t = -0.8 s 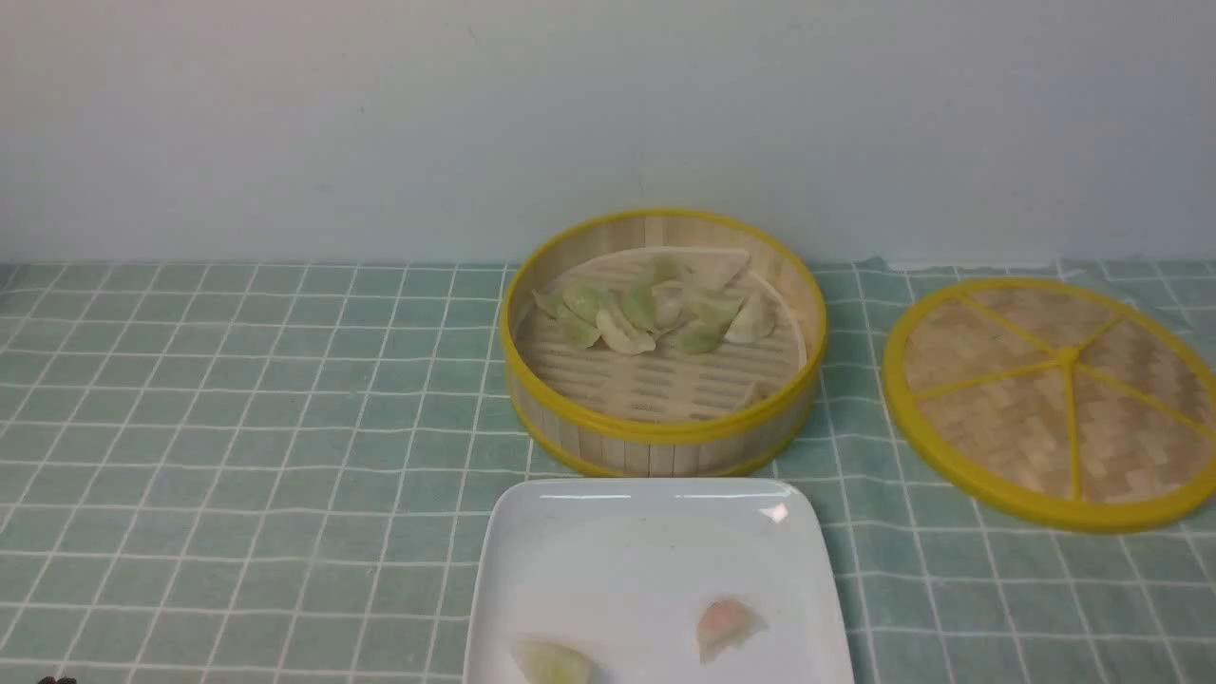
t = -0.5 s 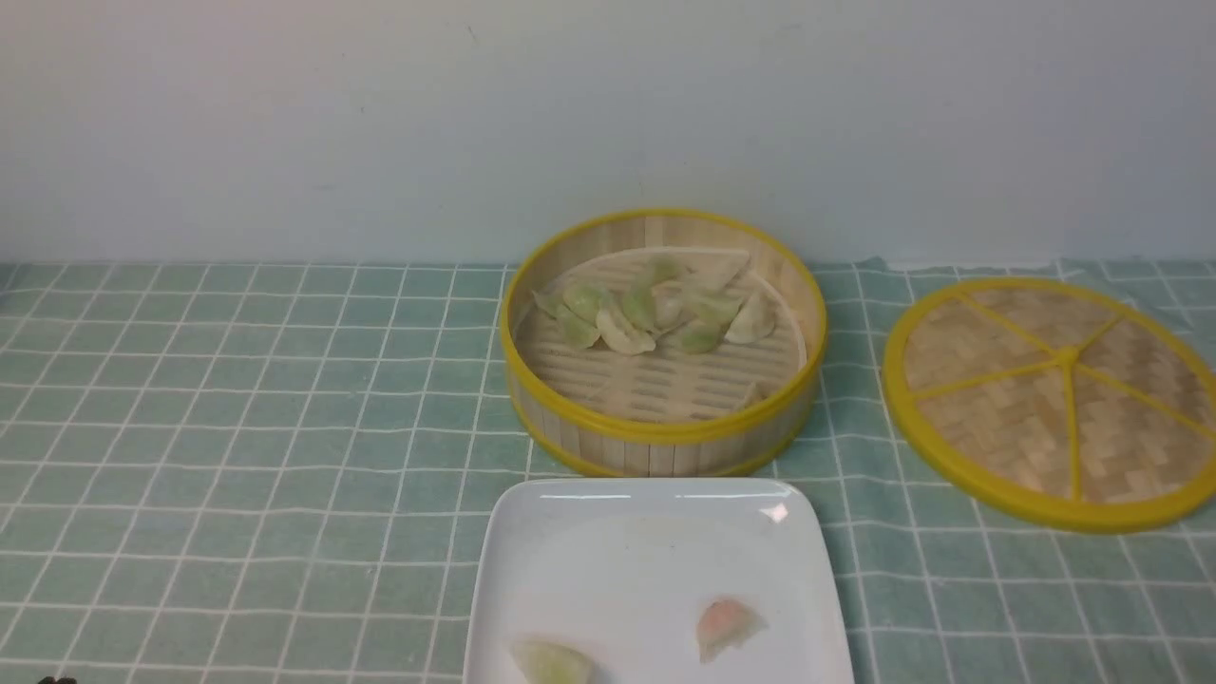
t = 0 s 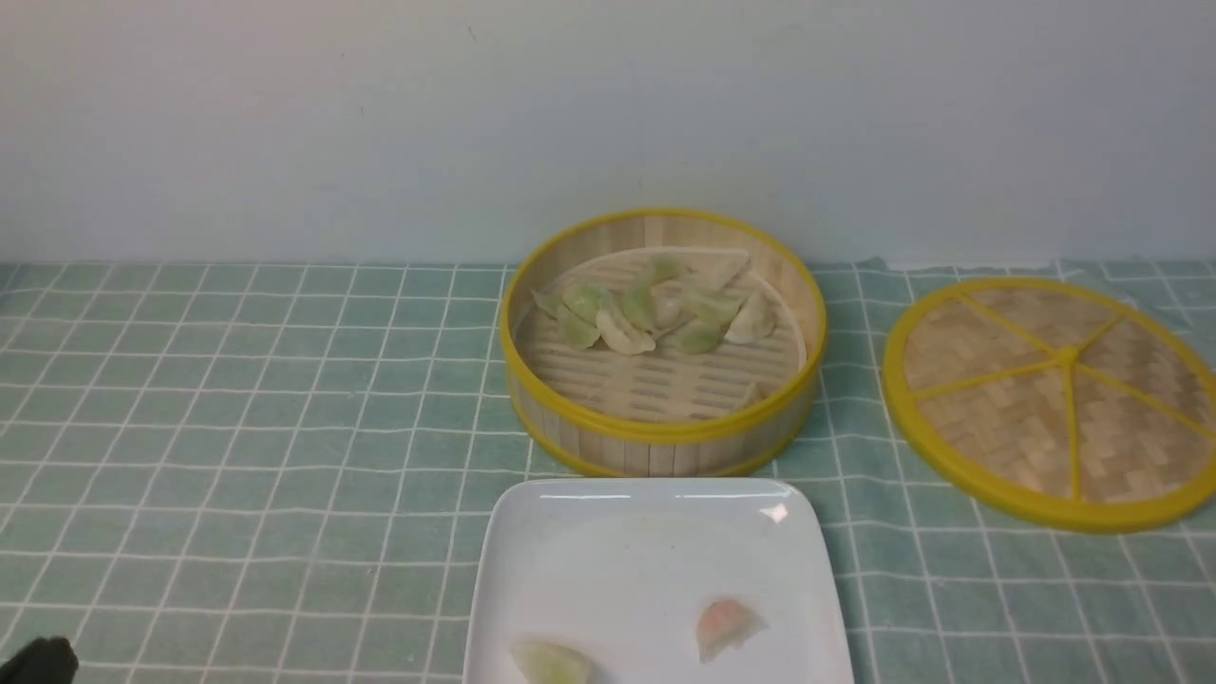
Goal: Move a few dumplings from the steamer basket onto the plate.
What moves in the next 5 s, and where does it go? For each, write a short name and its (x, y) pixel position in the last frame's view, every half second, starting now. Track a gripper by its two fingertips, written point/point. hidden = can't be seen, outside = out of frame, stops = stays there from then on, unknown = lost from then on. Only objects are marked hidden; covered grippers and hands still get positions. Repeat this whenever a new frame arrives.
green dumpling: (568, 323) (568, 323) (568, 323) (568, 323) (568, 323) (573, 322) (578, 322) (578, 323) (576, 326) (572, 330) (555, 263)
white dumpling: (623, 331) (623, 331) (623, 331) (623, 331) (623, 331) (625, 331) (632, 336) (632, 340) (625, 346) stops
robot's left gripper: (75, 665)/(75, 665) outside (263, 361)/(263, 361) (576, 301)/(576, 301) (600, 297)/(622, 304) (593, 293)/(638, 306) (613, 324)/(614, 324) (604, 285)/(604, 285) (549, 293)/(599, 309) (557, 325)/(605, 341) (558, 276)/(580, 283)

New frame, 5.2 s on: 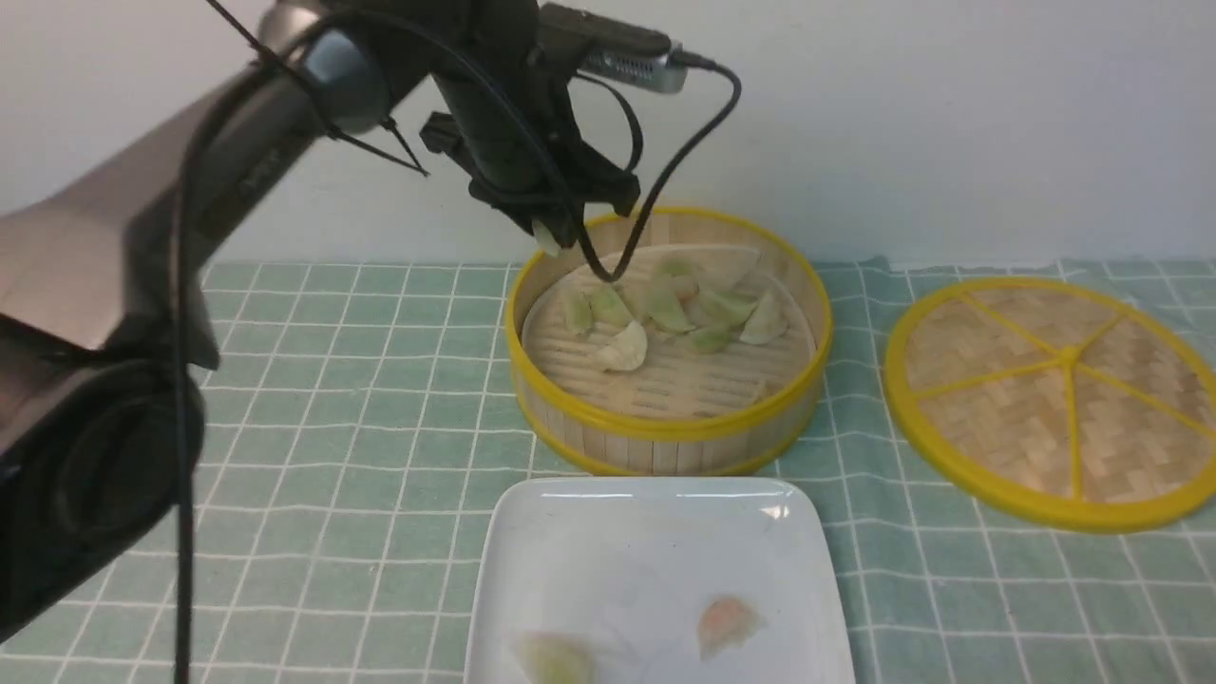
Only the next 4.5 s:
green dumpling: (547, 234) (547, 478) (622, 559) (638, 573) (641, 569) stops
robot's left gripper: (544, 220)/(568, 229) (545, 512)/(570, 527) (580, 539)/(638, 573) (577, 333)/(577, 333) (330, 287)/(330, 287) (121, 568)/(121, 568) outside stops

